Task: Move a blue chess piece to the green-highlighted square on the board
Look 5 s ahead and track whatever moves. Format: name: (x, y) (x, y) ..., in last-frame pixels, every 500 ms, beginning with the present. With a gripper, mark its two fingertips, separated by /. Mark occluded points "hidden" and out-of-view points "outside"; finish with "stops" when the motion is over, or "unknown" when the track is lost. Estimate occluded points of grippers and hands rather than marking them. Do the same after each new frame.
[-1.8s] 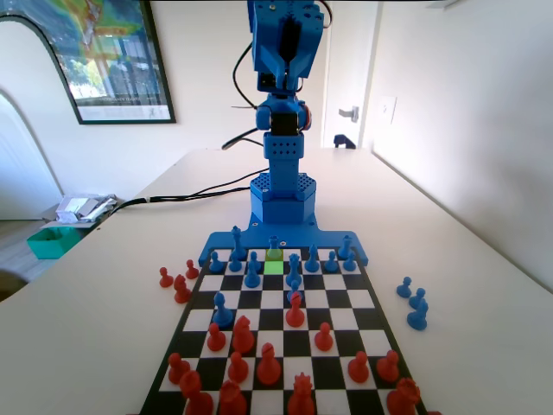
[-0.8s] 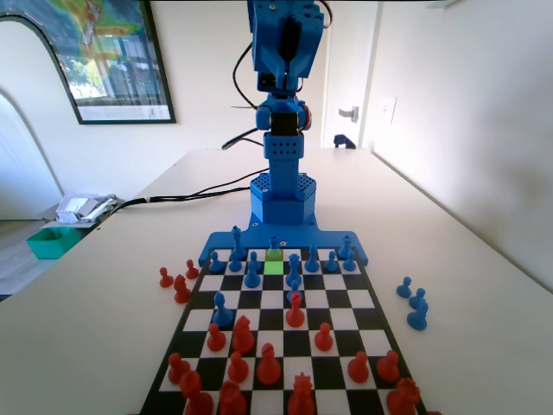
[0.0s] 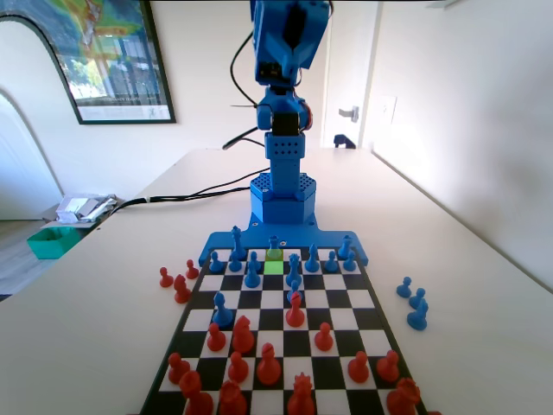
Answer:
gripper: (303, 97)/(303, 97) (310, 127)/(310, 127) (293, 166)/(293, 166) (287, 203)/(286, 204) (281, 230)/(276, 235) (280, 241)/(275, 247) (280, 247)/(275, 252) (277, 249)/(272, 254) (277, 253)/(272, 258) (277, 258)/(272, 263) (277, 261)/(273, 266)

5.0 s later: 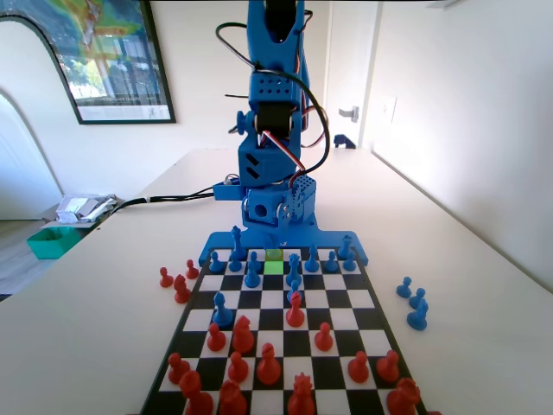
blue rook chess piece: (274, 248) (274, 248) (275, 240) (275, 244) (274, 251) (273, 258) stops
gripper: (277, 261)/(273, 266) (277, 260)/(275, 263) (280, 249)/(277, 252) (279, 265)/(276, 268) (275, 271)/(272, 273) (276, 273)/(273, 276) (279, 273)/(276, 276) (277, 274)/(269, 281) (279, 267)/(269, 275) (281, 255)/(281, 255) (291, 200)/(291, 200)

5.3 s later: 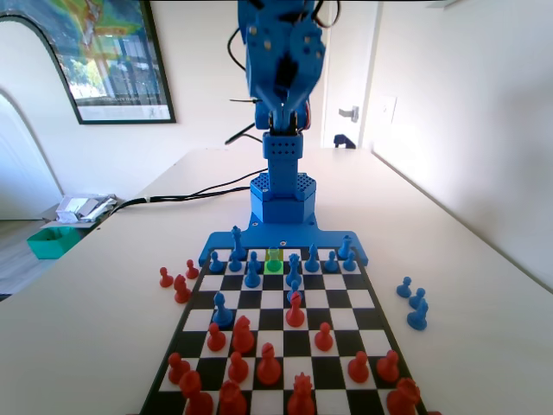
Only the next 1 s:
gripper: (291, 154)/(291, 154) (296, 111)/(296, 111) (293, 104)/(293, 104)

